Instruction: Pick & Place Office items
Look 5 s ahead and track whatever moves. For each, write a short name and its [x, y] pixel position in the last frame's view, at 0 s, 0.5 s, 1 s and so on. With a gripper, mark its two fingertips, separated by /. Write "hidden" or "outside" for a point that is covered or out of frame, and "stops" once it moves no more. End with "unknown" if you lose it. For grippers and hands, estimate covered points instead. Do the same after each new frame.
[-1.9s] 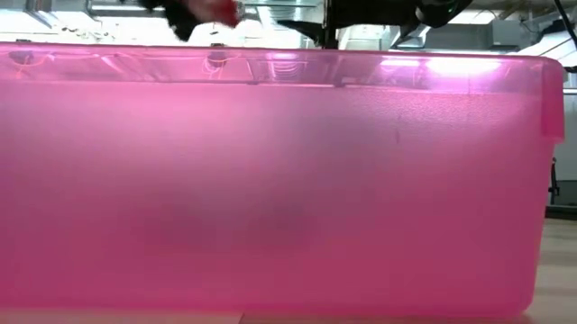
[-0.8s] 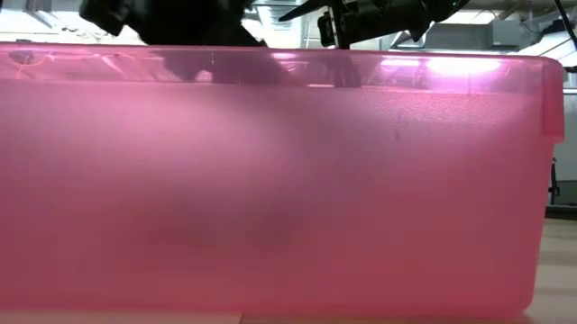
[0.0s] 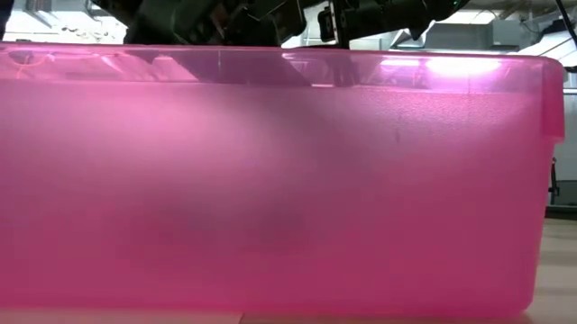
left gripper: [302, 176]/[338, 162] [302, 180]/[343, 167] [270, 141]/[325, 130] [217, 125]/[263, 120] [244, 186]/[292, 182] [252, 213]/[291, 208] [212, 154]/[243, 147] [212, 107]/[243, 98] [281, 133]/[313, 124] [302, 184]/[334, 176] [288, 184]/[347, 176]
right gripper: [281, 11]/[291, 49] [280, 8]/[289, 47] [280, 8]/[289, 47] [284, 8]/[291, 46] [310, 9]/[319, 42] [321, 10]/[331, 41] [323, 11]/[333, 41] [326, 14]/[336, 45] [333, 9]/[343, 40] [351, 0]/[355, 29] [351, 0]/[355, 30]

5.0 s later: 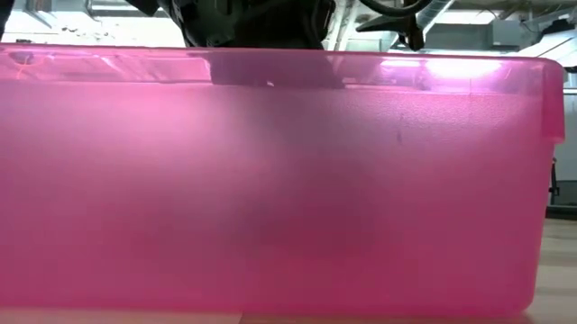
left gripper: [288, 184]/[347, 176] [225, 72]/[235, 29] [191, 75]/[200, 43] [156, 79]/[165, 58] [134, 83]/[143, 69] [132, 87]/[141, 74] [130, 98]/[141, 86] [125, 109]/[139, 99] [122, 115]/[137, 104] stops
right gripper: [351, 0]/[355, 30] [353, 0]/[357, 21] [367, 0]/[371, 16] [381, 0]/[384, 11] [397, 0]/[400, 8] [416, 0]/[420, 7] [427, 0]/[431, 3] [438, 0]/[442, 0] [476, 0]/[477, 3] [474, 0]/[472, 15] [473, 31]/[471, 53]

